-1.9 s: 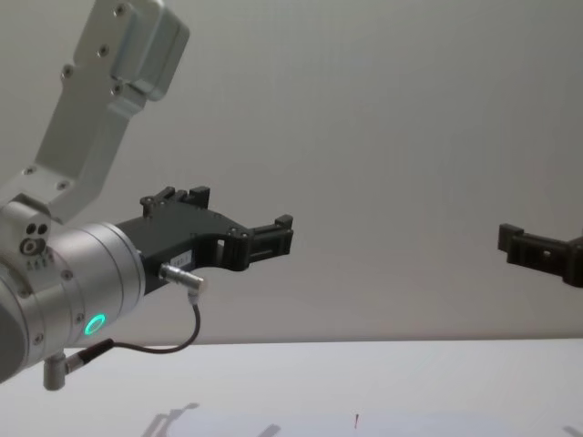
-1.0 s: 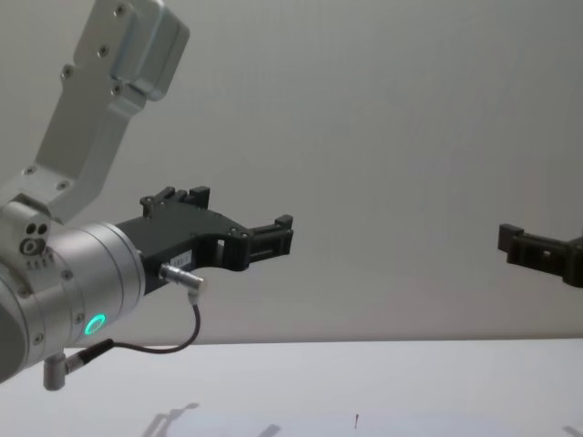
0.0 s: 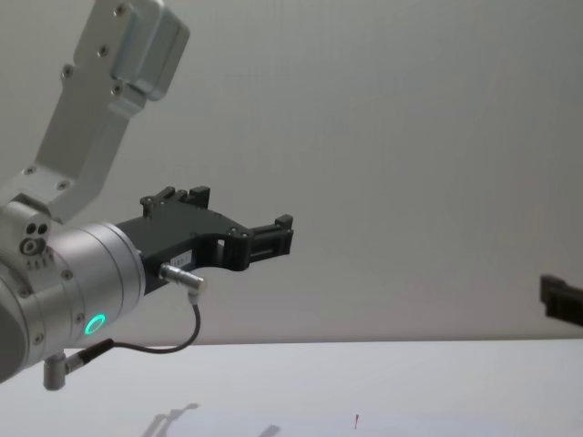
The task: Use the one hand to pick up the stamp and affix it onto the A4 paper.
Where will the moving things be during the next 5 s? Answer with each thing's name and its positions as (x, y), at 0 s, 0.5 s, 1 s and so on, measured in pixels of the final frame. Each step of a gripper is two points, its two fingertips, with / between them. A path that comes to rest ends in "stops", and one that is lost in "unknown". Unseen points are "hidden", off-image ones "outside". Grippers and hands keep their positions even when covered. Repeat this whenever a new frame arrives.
wooden block stamp: hidden hidden hidden hidden hidden hidden hidden hidden hidden (470, 366) (447, 408)
right gripper: (547, 289)/(581, 262) outside outside outside outside outside outside outside outside (463, 373)/(492, 362) (442, 418)/(472, 407)

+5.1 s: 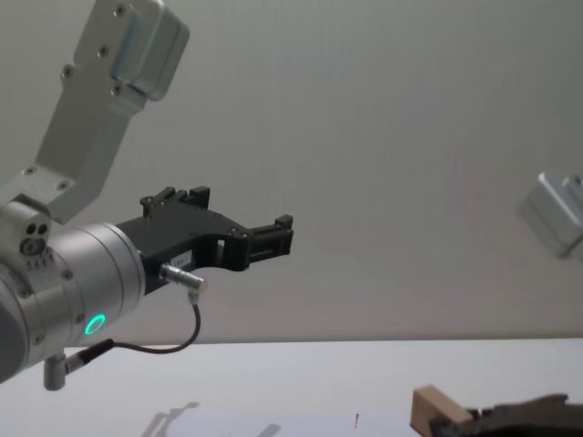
wooden block stamp: (442, 418) (465, 435) hidden hidden (447, 352) (489, 330) (541, 302) hidden hidden hidden hidden
right gripper: (437, 429)/(467, 419) outside outside outside (441, 368)/(470, 358) (482, 348)/(512, 338) (533, 324)/(564, 314) outside outside outside outside

